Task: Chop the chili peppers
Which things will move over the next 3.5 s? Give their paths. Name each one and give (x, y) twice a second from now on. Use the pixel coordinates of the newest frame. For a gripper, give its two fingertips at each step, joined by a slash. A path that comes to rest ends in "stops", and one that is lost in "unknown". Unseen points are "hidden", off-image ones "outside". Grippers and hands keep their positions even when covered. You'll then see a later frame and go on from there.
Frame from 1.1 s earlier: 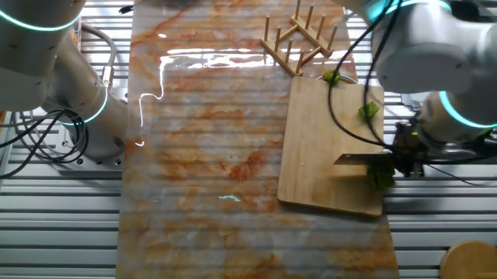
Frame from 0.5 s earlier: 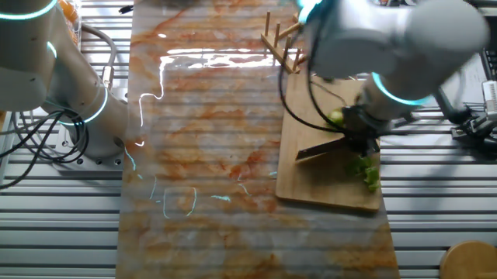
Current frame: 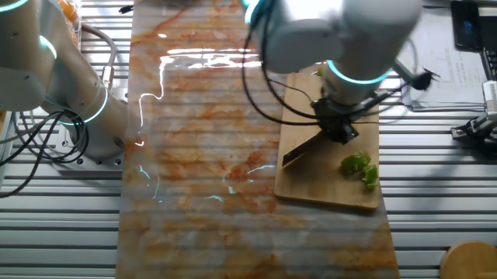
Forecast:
knife: (315, 143) (317, 137) (318, 133) (321, 129) stops
gripper: (327, 136)/(327, 137) (330, 130)/(330, 131) (334, 128)/(334, 129) (339, 123)/(339, 124) stops

